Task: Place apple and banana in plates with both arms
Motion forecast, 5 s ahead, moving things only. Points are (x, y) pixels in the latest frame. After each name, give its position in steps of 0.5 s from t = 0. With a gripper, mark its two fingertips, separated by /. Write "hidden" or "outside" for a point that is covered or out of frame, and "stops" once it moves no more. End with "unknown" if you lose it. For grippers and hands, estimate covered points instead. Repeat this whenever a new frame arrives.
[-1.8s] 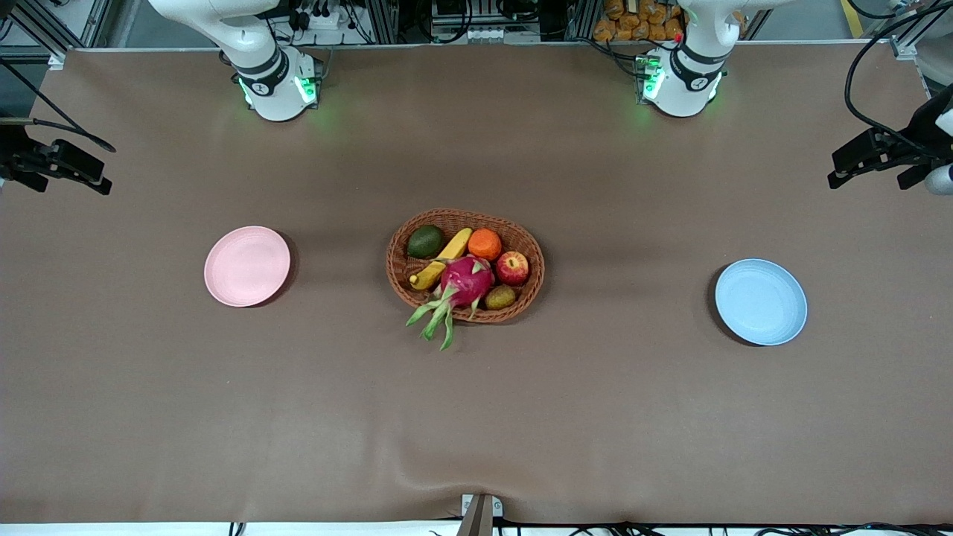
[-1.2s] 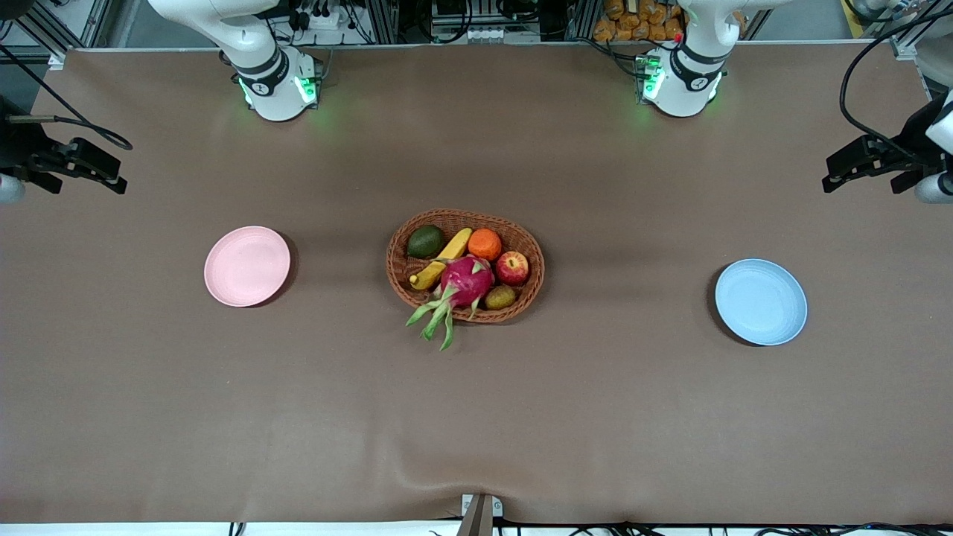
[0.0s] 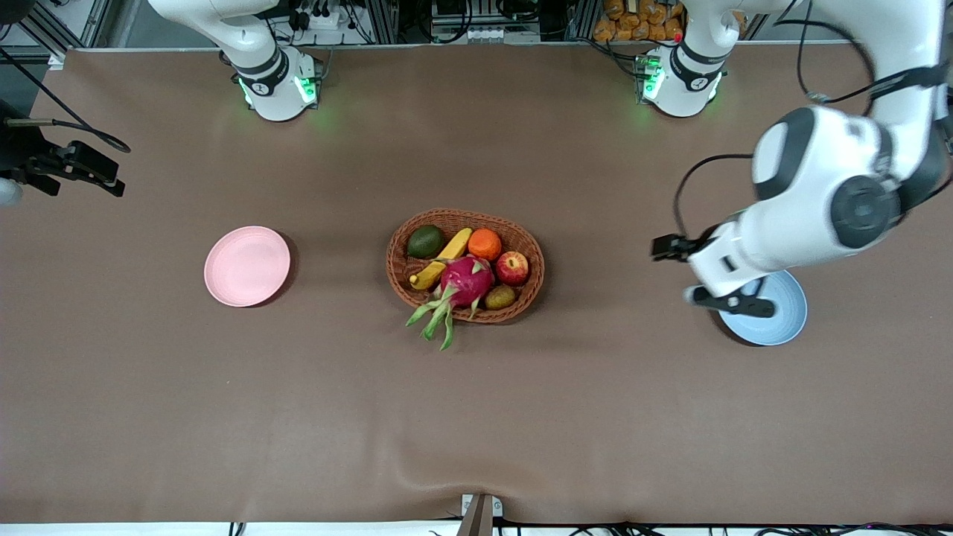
red apple: (512, 268) (512, 268) (512, 268) hidden hidden hidden hidden hidden hidden (641, 283) (699, 285)
robot's left gripper: (657, 257)/(704, 266) (584, 273)/(627, 277) (524, 278)/(565, 277) (502, 275)/(541, 273) (493, 269)/(532, 267) (493, 269)/(532, 267) (496, 269)/(527, 267) (504, 264)/(534, 262) (555, 266)/(588, 265) (626, 283)/(659, 284) (697, 281)/(729, 283)
robot's right gripper: (61, 191)/(121, 191) (61, 191)/(121, 192) (62, 191)/(122, 192) (60, 192)/(119, 193) (61, 193)/(121, 194) (59, 193)/(119, 195) (59, 196)/(118, 198) (59, 197)/(118, 199) (57, 198)/(117, 199) (60, 197)/(122, 198) (190, 214)/(245, 221)

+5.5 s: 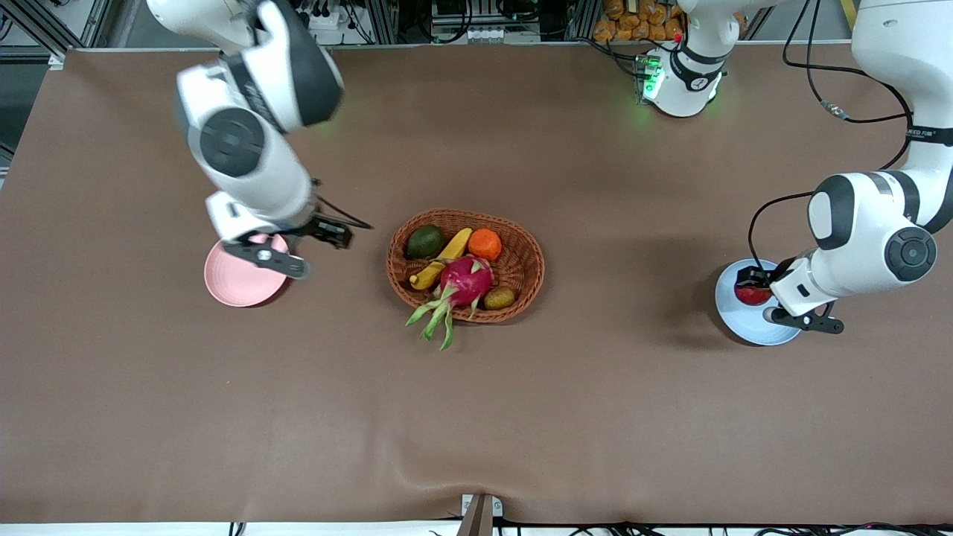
yellow banana: (442, 259) (442, 259) (442, 259) (442, 259) (442, 259) (443, 259) (446, 259) (441, 237) (381, 214) (283, 206) (240, 213)
robot's left gripper: (741, 285)/(772, 291) (760, 289)/(789, 296) (754, 288)/(784, 296) (754, 292)/(793, 303) (764, 300)/(807, 312) (755, 296)/(800, 307) (781, 292)/(831, 301) (804, 257)/(860, 258) (844, 192)/(906, 189) (863, 163)/(927, 160) (857, 169)/(921, 165)
robot's right gripper: (293, 227)/(338, 242) (354, 242)/(382, 259) (385, 267)/(406, 283) (400, 272)/(417, 286) (403, 275)/(417, 287) (410, 277)/(418, 284) (413, 278)/(418, 282) (411, 261)/(416, 265) (360, 236)/(367, 239) (242, 235)/(250, 238) (202, 249)/(210, 251)

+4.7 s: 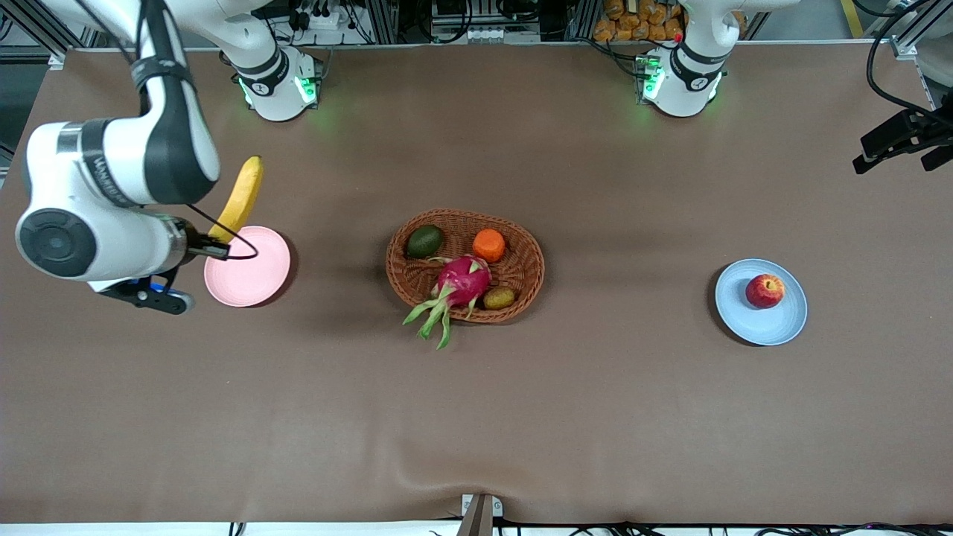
yellow banana: (237, 204) (242, 221) (247, 234) (249, 241) stops
robot's right gripper: (207, 239)/(215, 242) (205, 256)/(213, 257) (222, 262)/(229, 263) (225, 270)/(231, 271) (207, 276)/(236, 281) (171, 271)/(217, 278) (111, 259)/(165, 263) (37, 237)/(98, 238) (9, 214)/(73, 214) (31, 198)/(91, 199) (40, 197)/(99, 197)

